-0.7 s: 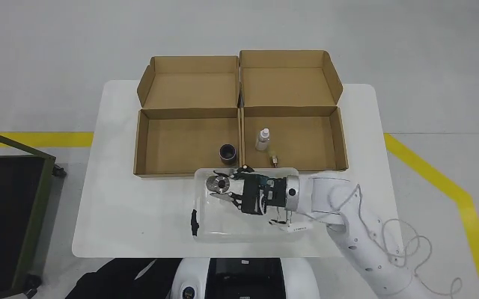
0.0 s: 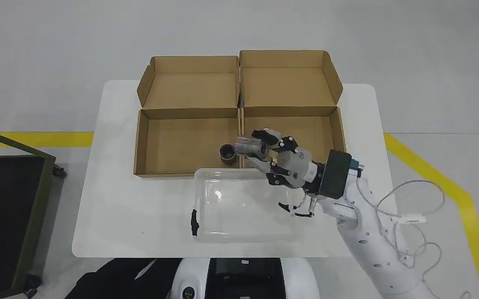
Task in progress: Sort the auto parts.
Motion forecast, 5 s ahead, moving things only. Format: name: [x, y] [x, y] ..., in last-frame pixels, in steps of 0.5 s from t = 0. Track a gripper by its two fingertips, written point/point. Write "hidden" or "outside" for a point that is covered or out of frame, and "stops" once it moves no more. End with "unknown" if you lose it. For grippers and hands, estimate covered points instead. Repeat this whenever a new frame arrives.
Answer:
silver metal cylindrical part: [249, 147] [236, 143] [222, 138] [215, 135] [215, 136] hidden hidden hidden [216, 141] stops
robot's right gripper: [248, 154]/[254, 135] [244, 148]/[251, 131] [214, 143]/[221, 129] [207, 135]/[213, 124] [207, 135]/[214, 125] [207, 138]/[213, 129] [206, 140]/[214, 128] [196, 139]/[209, 117] [208, 150]/[238, 109] [262, 154]/[305, 119] [315, 167]/[366, 143]

